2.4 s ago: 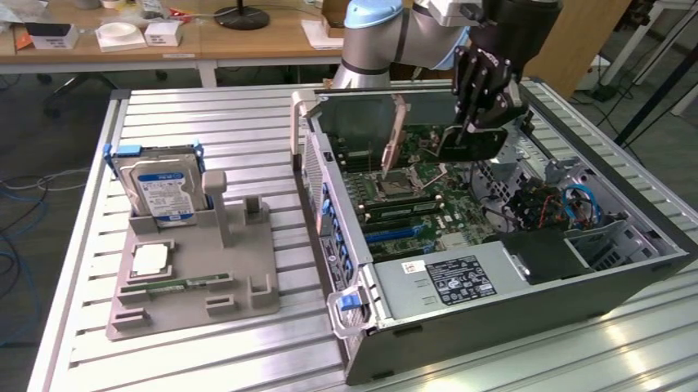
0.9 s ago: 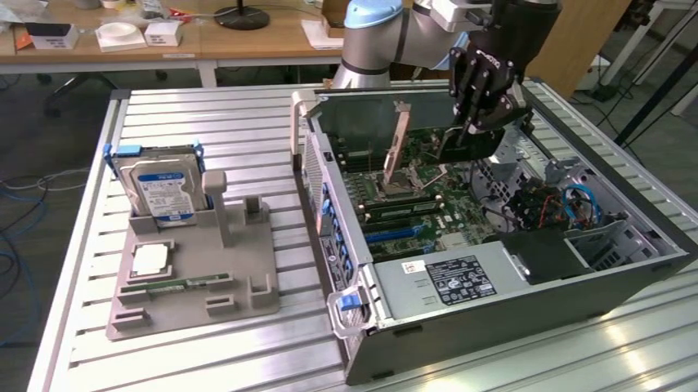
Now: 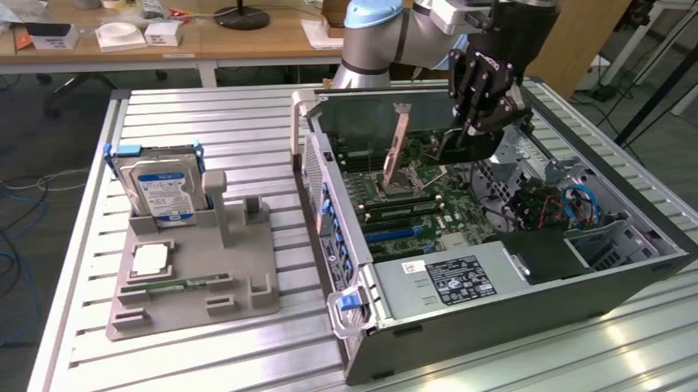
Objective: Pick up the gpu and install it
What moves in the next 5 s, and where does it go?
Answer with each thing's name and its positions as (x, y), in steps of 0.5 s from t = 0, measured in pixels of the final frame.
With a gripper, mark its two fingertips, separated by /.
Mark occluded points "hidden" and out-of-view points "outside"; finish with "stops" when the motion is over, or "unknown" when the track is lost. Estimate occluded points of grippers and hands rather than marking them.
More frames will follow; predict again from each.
green graphics card with black heatsink: (445, 148) (445, 149) (445, 149) (445, 149) (445, 149) (443, 150) (441, 152) (437, 155) (433, 158) (430, 162) (427, 167)
gripper: (456, 138)/(462, 146) (455, 139)/(461, 147) (455, 140)/(461, 148) (455, 140)/(461, 148) (455, 140)/(461, 148) (455, 140)/(461, 148) (452, 142)/(458, 150) (448, 145)/(454, 153) (446, 148)/(451, 156) (443, 151)/(449, 160) (439, 157)/(445, 165)

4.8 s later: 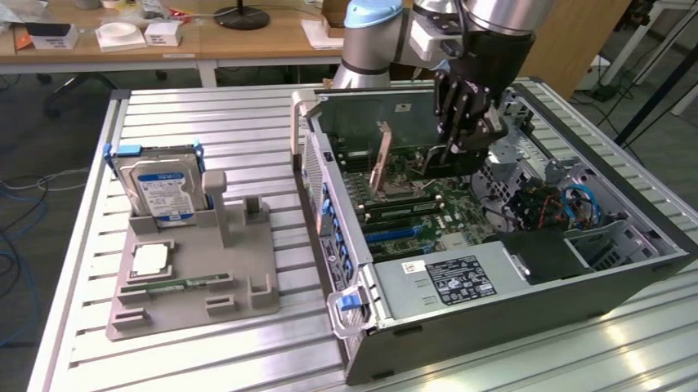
green graphics card with black heatsink: (429, 164) (425, 170) (421, 176) (418, 181) (417, 185) (415, 190) (413, 194) (411, 198) (409, 202) (407, 206) (405, 208)
gripper: (441, 154)/(446, 163) (437, 160)/(442, 168) (430, 165)/(435, 174) (426, 170)/(431, 179) (425, 175)/(429, 184) (425, 181)/(429, 190) (423, 187)/(428, 195) (421, 191)/(426, 199) (419, 195)/(424, 203) (417, 198)/(421, 207) (415, 200)/(419, 209)

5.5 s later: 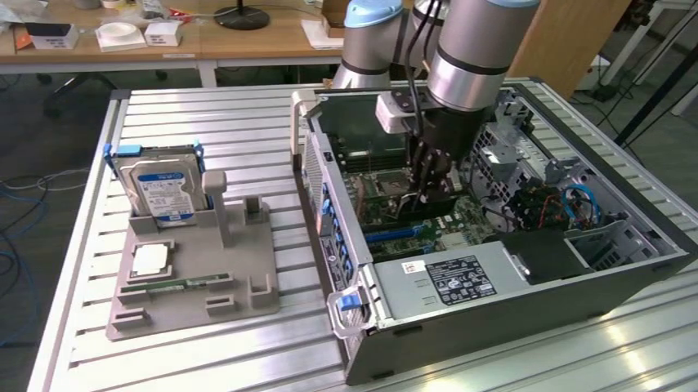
green graphics card with black heatsink: (404, 209) (402, 210) (400, 211) (399, 212) (398, 213) (396, 214) (395, 215) (393, 216) stops
gripper: (414, 200)/(418, 208) (413, 200)/(417, 209) (410, 201)/(414, 209) (408, 202)/(412, 211) (405, 203)/(410, 211) (404, 204)/(408, 212) (403, 204)/(407, 212) (402, 206)/(406, 215) stops

